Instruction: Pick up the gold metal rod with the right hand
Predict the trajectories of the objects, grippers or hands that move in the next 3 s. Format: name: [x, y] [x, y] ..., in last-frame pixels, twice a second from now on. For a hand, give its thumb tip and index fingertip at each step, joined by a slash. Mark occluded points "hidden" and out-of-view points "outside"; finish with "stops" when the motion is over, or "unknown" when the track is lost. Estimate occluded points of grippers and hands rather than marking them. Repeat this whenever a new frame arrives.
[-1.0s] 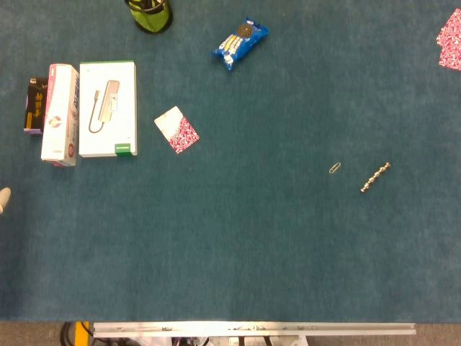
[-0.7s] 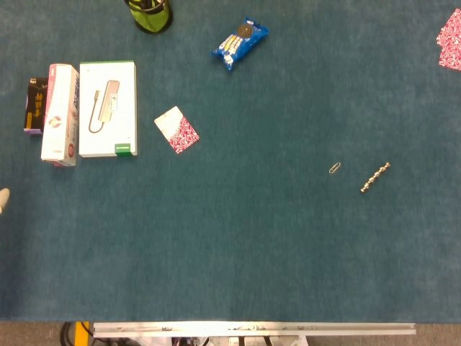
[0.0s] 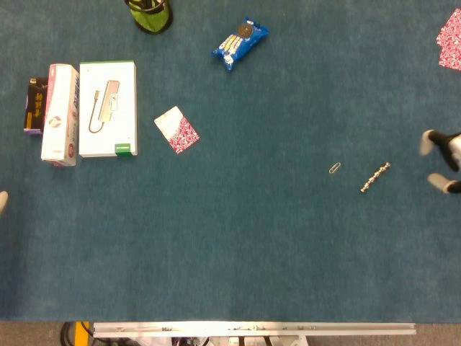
gold beaded metal rod: [375, 177] [375, 177] [375, 177] [375, 177] [375, 177] [374, 173] [371, 162]
right robot hand: [429, 177]/[423, 153] [390, 195]/[380, 177] [383, 194]/[376, 181] [375, 192]/[368, 181] [367, 191]/[362, 181] [364, 187]/[360, 178] [359, 178]/[357, 170]

